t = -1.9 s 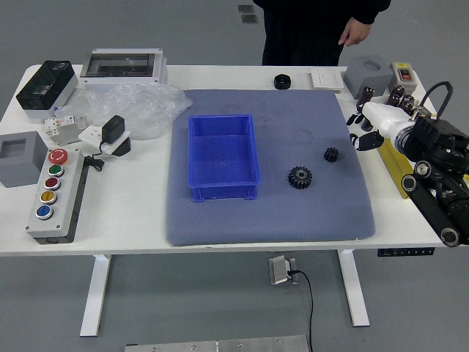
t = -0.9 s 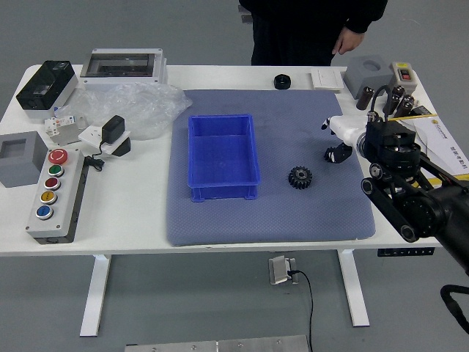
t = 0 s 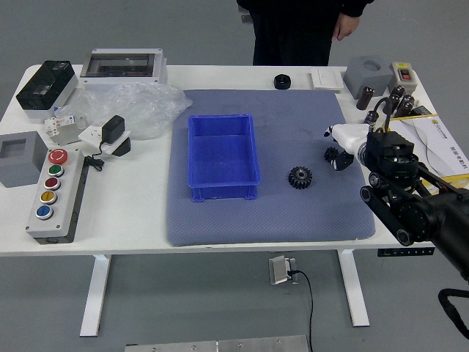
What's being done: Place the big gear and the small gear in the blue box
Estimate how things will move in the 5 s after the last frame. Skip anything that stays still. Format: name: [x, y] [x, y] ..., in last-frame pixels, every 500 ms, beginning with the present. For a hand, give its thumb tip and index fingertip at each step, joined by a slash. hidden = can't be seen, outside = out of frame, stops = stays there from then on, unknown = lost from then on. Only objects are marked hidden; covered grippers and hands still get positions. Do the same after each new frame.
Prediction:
small black gear: [331, 155] [331, 155] [331, 155] [332, 154] [332, 153] [333, 151] [335, 141] [317, 115] [264, 103] [225, 123] [211, 162]
white robot hand: [333, 163]/[325, 135] [334, 166]/[328, 144] [333, 167]/[328, 150] [331, 164]/[327, 148] [330, 161]/[328, 147] [330, 159]/[329, 145] [332, 148]/[332, 135] [316, 124]/[313, 108] [265, 115]/[259, 95] [227, 134]/[219, 115] [215, 144]/[211, 102]
human hand on the right: [332, 40]/[338, 41] [335, 50]/[342, 51] [334, 45]/[341, 45] [334, 39]/[340, 40] [334, 44]/[341, 46] [331, 51]/[338, 52] [324, 47]/[331, 48] [327, 48]/[333, 49] [329, 50]/[335, 51] [325, 22]/[331, 28] outside

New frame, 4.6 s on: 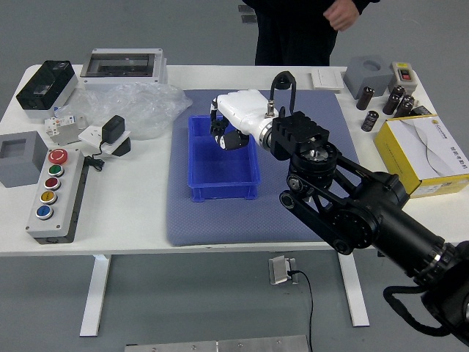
small black gear: [218, 128] [210, 170] stops
big black gear: [300, 177] [300, 177] [300, 177] [300, 177] [300, 177] [300, 177] [300, 177] [300, 177] [300, 171] [301, 141] [284, 118]
white robot hand: [221, 139]/[213, 120] [213, 145]/[210, 98] [268, 147]/[270, 104] [284, 167]/[284, 133] [295, 182]/[293, 153] [295, 187]/[294, 161] [294, 190]/[294, 165] [293, 187]/[294, 165] [294, 181]/[294, 160] [295, 151]/[296, 128] [278, 129]/[279, 104]

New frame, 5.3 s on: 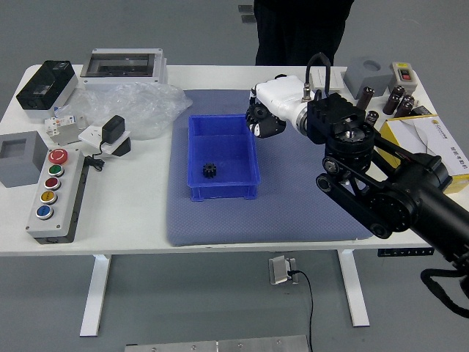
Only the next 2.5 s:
small black gear: [210, 170] [210, 170] [210, 170] [198, 179] stops
big black gear: [258, 116] [237, 128] [230, 133] [215, 163] stops
white robot hand: [252, 128]/[251, 102] [231, 140]/[230, 115] [224, 145]/[223, 120] [229, 139]/[224, 98] [283, 92]/[289, 49] [329, 63]/[341, 33]
human hand on the right: outside outside outside outside [309, 13]/[317, 26] [367, 46]/[372, 52]

